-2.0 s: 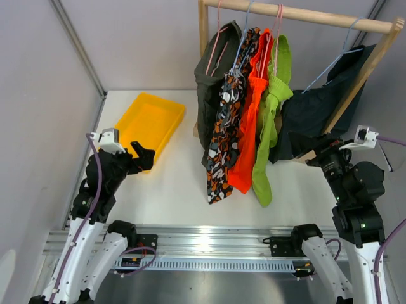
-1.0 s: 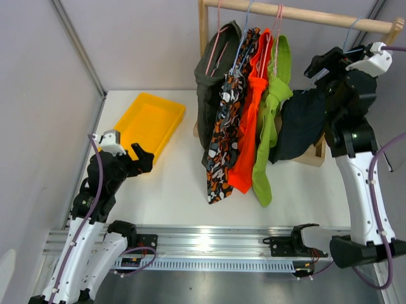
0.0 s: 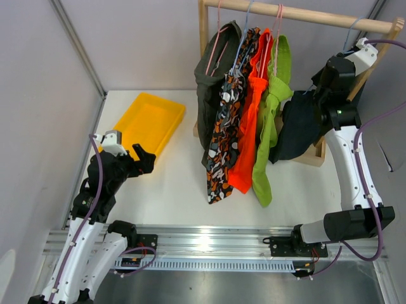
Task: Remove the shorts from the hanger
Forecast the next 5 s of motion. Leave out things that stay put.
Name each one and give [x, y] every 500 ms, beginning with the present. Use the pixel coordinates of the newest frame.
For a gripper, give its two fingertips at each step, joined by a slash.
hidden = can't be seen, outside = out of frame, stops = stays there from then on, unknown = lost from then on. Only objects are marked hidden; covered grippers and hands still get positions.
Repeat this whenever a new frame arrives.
dark navy shorts: [320, 108] [320, 108] [319, 110] [322, 104] [309, 125] [308, 124] [311, 138] [298, 144] [281, 169] [265, 195] [251, 207]
blue wire hanger: [336, 60] [336, 60] [339, 62] [353, 72] [334, 89] [341, 92] [334, 106] [328, 116] [315, 135] [324, 80] [332, 61]
robot's left gripper: [134, 158]/[154, 155] [134, 158]/[155, 155] [136, 158]/[156, 156] [175, 139]/[195, 151] [269, 170]/[280, 196] [297, 158]/[310, 179] [281, 197]/[282, 197] [283, 197]/[283, 198] [274, 150]/[274, 150] [242, 209]/[242, 209] [210, 211]/[210, 211]
robot's right gripper: [327, 68]/[331, 71] [321, 69]/[329, 75] [323, 75]/[323, 75] [331, 79]/[331, 79] [308, 98]/[308, 98] [318, 99]/[318, 99] [316, 100]/[316, 100] [310, 115]/[310, 115] [294, 140]/[294, 140] [302, 81]/[302, 81] [316, 65]/[316, 65]

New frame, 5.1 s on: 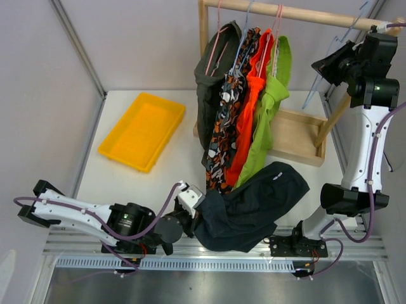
dark navy shorts: [249, 208] [210, 181] [156, 136] [151, 91] [155, 118] [149, 129] stops
lime green shorts: [265, 115] [264, 119] [262, 123] [264, 123] [264, 123] [264, 123] [264, 123] [259, 123] [260, 123] [265, 123] [264, 123]
blue wire hanger: [333, 60] [329, 66] [333, 65] [336, 68] [333, 65] [334, 66] [335, 67] [333, 66] [336, 67] [333, 66] [336, 67]
robot's left gripper: [208, 211]/[208, 211] [191, 177]/[191, 177] [128, 59]/[128, 59] [137, 49]/[137, 49] [118, 98]/[120, 97] [120, 117]/[142, 109] [123, 150]/[147, 145] [126, 160]/[149, 156] stops
robot's right gripper: [314, 65]/[314, 65] [302, 77]/[317, 93] [315, 111]/[335, 127] [308, 134]/[327, 149] [308, 135]/[327, 149] [303, 99]/[320, 110] [285, 54]/[299, 63] [272, 54]/[284, 63] [278, 55]/[290, 64] [286, 54]/[299, 64] [273, 52]/[286, 62]

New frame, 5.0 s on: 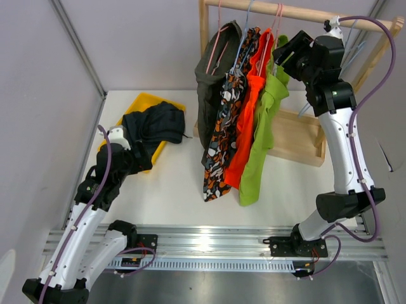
lime green shorts: [264, 123] [265, 122] [270, 124] [274, 128] [267, 135] [266, 138] [268, 134] [267, 132] [266, 132] [261, 132] [260, 136]
olive green shorts: [214, 87] [214, 87] [214, 87] [215, 86] [221, 85] [222, 85] stops
blue wire hanger: [336, 67] [335, 66] [339, 72] [342, 82] [344, 107] [343, 111] [343, 100] [343, 99] [341, 100] [341, 104] [338, 107]
pink wire hanger: [275, 47] [278, 47] [288, 53] [299, 63] [292, 75] [295, 76] [296, 71] [297, 71] [295, 70] [292, 68] [303, 71]
pink wire hanger: [266, 47] [266, 47] [268, 48] [269, 53] [271, 59] [273, 62] stops
blue wire hanger: [242, 43] [242, 43] [242, 44] [243, 47] [249, 49] [254, 49] stops
wooden clothes rack: [297, 85] [297, 85] [297, 86] [298, 89] [303, 100] [306, 104] stops
robot's left gripper: [127, 160]/[150, 155] [127, 160]/[150, 155] [132, 158]/[154, 156] [197, 131]/[215, 147] [259, 135]/[273, 158] [272, 139]/[286, 162] [273, 134]/[287, 152] [277, 133]/[282, 140] [264, 124]/[278, 139] [268, 134]/[268, 134] [249, 162]/[249, 162]
robot's right gripper: [275, 52]/[288, 61] [269, 57]/[272, 59] [274, 57]/[274, 57] [288, 71]/[288, 71] [280, 80]/[280, 80] [285, 81]/[285, 81] [286, 74]/[286, 74] [288, 76]/[288, 76] [284, 75]/[284, 75] [280, 74]/[280, 74] [296, 65]/[296, 65]

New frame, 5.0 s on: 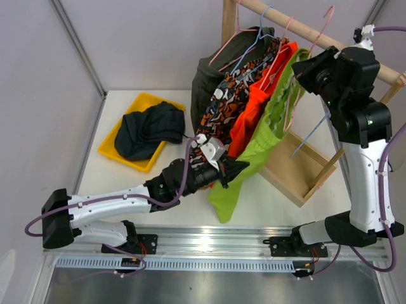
lime green shorts: [260, 136] [265, 139] [257, 155] [217, 172] [168, 163] [146, 116] [122, 100] [136, 130] [140, 132] [145, 130] [145, 130]
bright orange shorts: [251, 115] [252, 117] [256, 113] [261, 100] [253, 106] [252, 108] [249, 110] stops
orange camouflage shorts: [228, 114] [228, 114] [230, 113] [232, 99] [230, 99] [228, 101] [230, 104] stops
blue wire hanger: [338, 106] [339, 110] [339, 110] [336, 113] [342, 112] [349, 108] [350, 105] [343, 109] [340, 108] [339, 105] [344, 97]
pink wire hanger: [303, 71] [305, 85] [333, 105] [314, 83] [323, 98] [325, 99] [322, 100] [321, 100] [308, 94] [323, 93] [319, 86]
robot's left gripper: [249, 162]/[249, 162] [260, 150]/[260, 150] [257, 118]/[257, 118] [186, 135]/[186, 135] [136, 105]/[136, 105] [101, 41]/[101, 41] [72, 15]/[72, 15] [121, 84]/[123, 84] [106, 93]/[130, 85] [111, 136]/[135, 130] [118, 156]/[140, 151]
robot's right gripper: [296, 65]/[296, 65] [298, 76]/[298, 76] [320, 91]/[320, 91] [304, 76]/[304, 76] [313, 88]/[313, 88] [301, 96]/[315, 112] [295, 115]/[311, 132] [293, 109]/[310, 122] [284, 68]/[298, 76] [255, 61]/[271, 71] [246, 56]/[262, 66]

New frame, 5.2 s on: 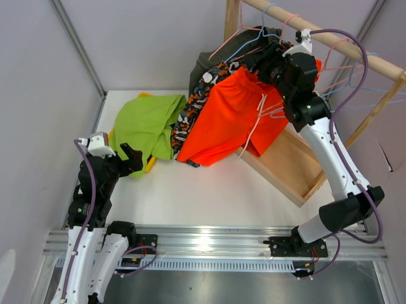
bright orange shorts: [247, 111] [257, 107] [266, 109] [252, 118] [241, 127] [235, 134] [240, 133] [237, 136] [199, 160] [174, 181] [174, 189]
blue wire hanger: [345, 95] [344, 100] [341, 104] [341, 107] [340, 108] [341, 107] [338, 106] [335, 105] [336, 102] [340, 97] [342, 95]
pink wire hanger: [317, 84] [318, 90] [318, 96] [319, 98] [319, 99] [315, 99] [315, 97] [314, 95] [313, 91] [318, 85] [321, 83]
pink wire hanger: [278, 53] [280, 46] [294, 49] [280, 57] [270, 66] [268, 78] [262, 84] [253, 87] [277, 75] [297, 66] [298, 70]
robot's left gripper: [118, 157]/[140, 151] [121, 156]/[142, 151] [159, 121]/[176, 134] [212, 122]/[222, 141] [223, 125]/[223, 125] [178, 149]/[178, 149] [211, 142]/[211, 142] [233, 90]/[233, 90] [176, 127]/[176, 127] [154, 150]/[154, 150] [156, 153]/[156, 153]
robot's right gripper: [246, 56]/[257, 63] [253, 63]/[253, 63] [262, 67]/[262, 67] [241, 74]/[241, 74] [245, 78]/[245, 78] [250, 81]/[250, 81] [255, 80]/[255, 80] [223, 93]/[223, 93] [269, 68]/[269, 68] [283, 58]/[283, 58] [276, 68]/[276, 68]

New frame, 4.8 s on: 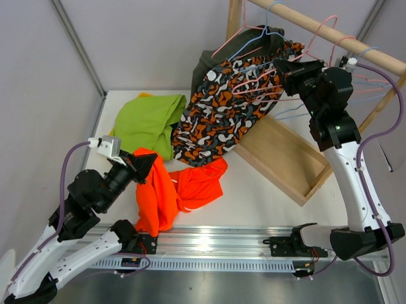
bright orange shorts: [174, 189] [174, 189] [174, 189] [173, 189] [169, 178] [153, 130] [142, 125] [146, 129] [145, 125] stops
orange camouflage shorts: [232, 104] [232, 104] [232, 104] [232, 104] [232, 104] [232, 104] [232, 104] [232, 104] [233, 103] [238, 100] [240, 99]
blue wire hanger: [343, 94] [342, 97] [343, 95] [345, 99] [347, 103] [352, 102] [349, 103] [347, 102] [350, 95] stops
pink wire hanger: [322, 81] [320, 85] [321, 83] [321, 84] [320, 86] [329, 92] [325, 92] [325, 91] [326, 87] stops
pink wire hanger: [297, 67] [301, 74] [304, 78] [309, 79] [309, 81] [312, 82] [317, 85] stops
robot's left gripper: [156, 153]/[156, 153] [156, 151]/[157, 152] [154, 153]/[154, 153] [152, 153]/[152, 153] [148, 142]/[148, 142] [109, 51]/[109, 51] [115, 65]/[117, 64] [126, 113]/[149, 108] [139, 148]/[161, 148] [140, 155]/[161, 156] [152, 142]/[172, 147]
robot's right gripper: [275, 62]/[275, 62] [281, 75]/[281, 75] [285, 75]/[285, 75] [281, 75]/[283, 97] [287, 78]/[299, 99] [282, 80]/[296, 96] [273, 89]/[289, 100] [241, 56]/[260, 67] [223, 43]/[240, 53] [228, 52]/[228, 52] [232, 51]/[232, 51]

